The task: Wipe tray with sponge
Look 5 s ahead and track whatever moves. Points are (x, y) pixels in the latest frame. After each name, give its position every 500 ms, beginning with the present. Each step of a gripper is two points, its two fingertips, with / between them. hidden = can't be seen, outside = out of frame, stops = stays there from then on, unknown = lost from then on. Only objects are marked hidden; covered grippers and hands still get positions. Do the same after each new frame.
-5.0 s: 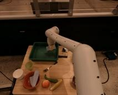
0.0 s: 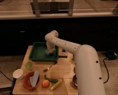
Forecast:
blue-gray sponge: (50, 52) (50, 52) (50, 52) (50, 53) (49, 54) (50, 54) (48, 53) (47, 56) (49, 55) (48, 54) (44, 55)
robot's right gripper: (50, 51)/(49, 51) (50, 51)/(49, 51) (50, 51)/(49, 51) (49, 52)/(49, 52) (49, 54)/(48, 53) (51, 52)/(50, 52) (47, 53)/(46, 52) (48, 56)/(48, 56) (51, 54)/(50, 53) (47, 53)/(47, 52) (46, 56)/(46, 55)

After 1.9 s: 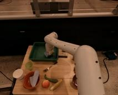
blue-gray sponge: (48, 54) (51, 54) (49, 52) (46, 55) (49, 56) (48, 53) (45, 54) (47, 54) (48, 54) (47, 55) (45, 55)
robot's right gripper: (49, 54)/(48, 53) (51, 53)/(50, 52) (48, 52)/(47, 52) (47, 56)/(47, 56) (51, 55)/(50, 54) (48, 53)/(48, 52) (45, 55)/(45, 55) (50, 56)/(50, 55) (51, 52)/(51, 52) (46, 52)/(46, 52) (46, 56)/(46, 55)

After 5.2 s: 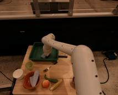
blue-gray sponge: (45, 56) (51, 54) (48, 52) (49, 54) (50, 55) (49, 54) (48, 52) stops
robot's right gripper: (49, 56)/(49, 56) (53, 54)/(52, 53) (49, 52)/(49, 52) (48, 55)/(47, 55) (52, 56)/(51, 55) (51, 53)/(50, 52) (50, 52)/(49, 52) stops

